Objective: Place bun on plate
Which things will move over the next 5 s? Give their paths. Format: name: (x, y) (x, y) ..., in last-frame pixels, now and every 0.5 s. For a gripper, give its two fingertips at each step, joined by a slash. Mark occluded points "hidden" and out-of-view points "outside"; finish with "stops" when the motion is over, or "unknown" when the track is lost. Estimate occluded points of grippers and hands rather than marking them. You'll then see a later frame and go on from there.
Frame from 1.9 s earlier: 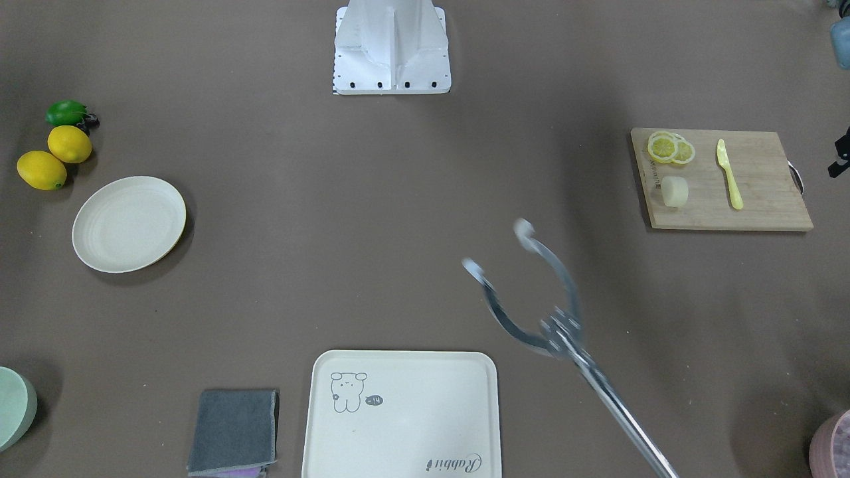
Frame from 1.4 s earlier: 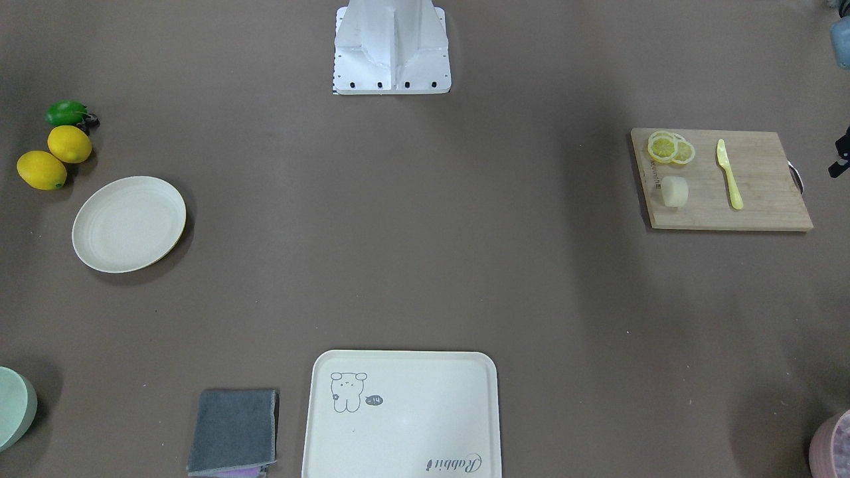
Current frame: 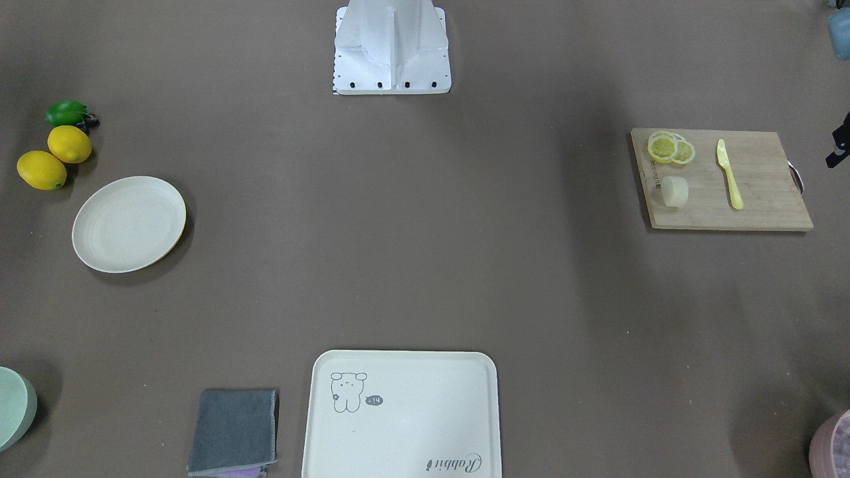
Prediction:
round white plate: (129, 224) (129, 224) (129, 224) (129, 224) (129, 224) (129, 224) (129, 224) (129, 224) (129, 224) (145, 226) (165, 228)
robot's right gripper: outside outside outside outside outside (45, 211)/(4, 226) (75, 233)/(36, 248) (98, 237)/(65, 252) (108, 238)/(82, 251) (105, 243)/(92, 249) (110, 243)/(109, 244)

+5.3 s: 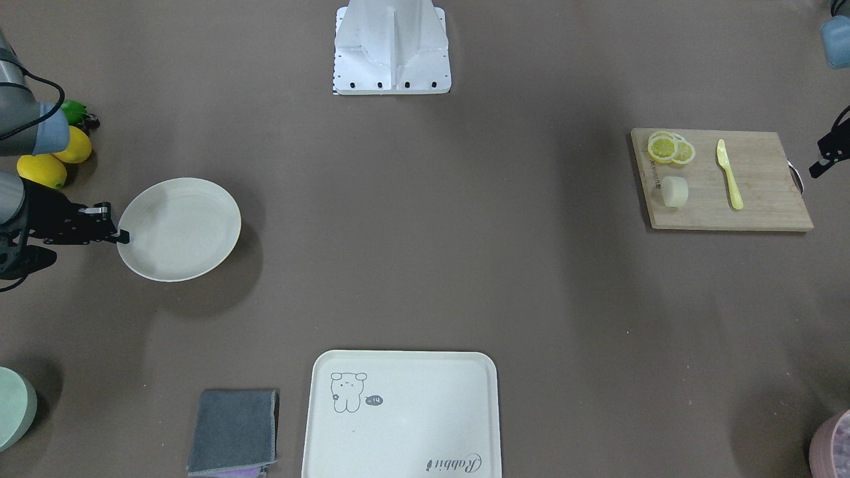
round white plate: (179, 230) (263, 221) (347, 212) (390, 208) (396, 208) (402, 208) stops
small pale bun: (675, 191) (675, 191) (675, 191) (675, 191) (675, 191) (675, 191) (673, 193) (663, 194) (599, 199) (536, 203) (484, 203)
robot's left gripper: outside outside/(809, 176) (810, 188)/(756, 184) (762, 181)/(714, 179) (736, 182)/(690, 182) (727, 182)/(687, 182) (718, 181)/(685, 180) (700, 183)/(691, 182) (657, 183)/(649, 183) (556, 198)/(549, 197) (455, 180)/(446, 180)
robot's right gripper: (138, 242)/(137, 242) (233, 227)/(231, 227) (320, 213)/(318, 214) (356, 208)/(354, 208) (359, 208)/(357, 208) (362, 206)/(358, 207) (370, 210)/(345, 213) (359, 212)/(319, 216) (252, 242)/(212, 248) (127, 256)/(84, 265) (56, 246)/(10, 255)

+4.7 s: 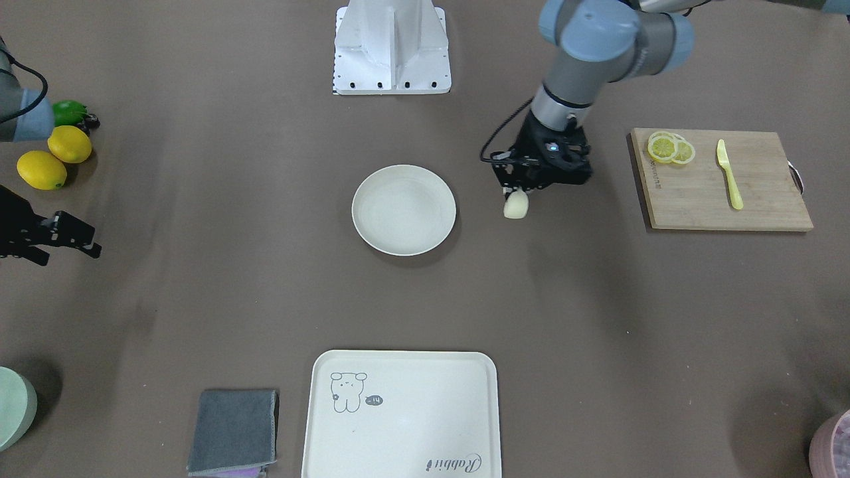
small pale bun: (515, 204) (470, 203) (424, 201) (402, 200) stops
robot's left gripper: (513, 191)/(506, 191) (438, 181)/(427, 181) (417, 193)/(397, 194) (418, 195)/(390, 196) (431, 186)/(384, 185) (572, 181)/(513, 177) (786, 173)/(720, 160) outside outside stops
robot's right gripper: (96, 255)/(52, 263) (46, 242)/outside (33, 233)/outside (20, 224)/outside (8, 220)/outside outside outside outside outside outside outside

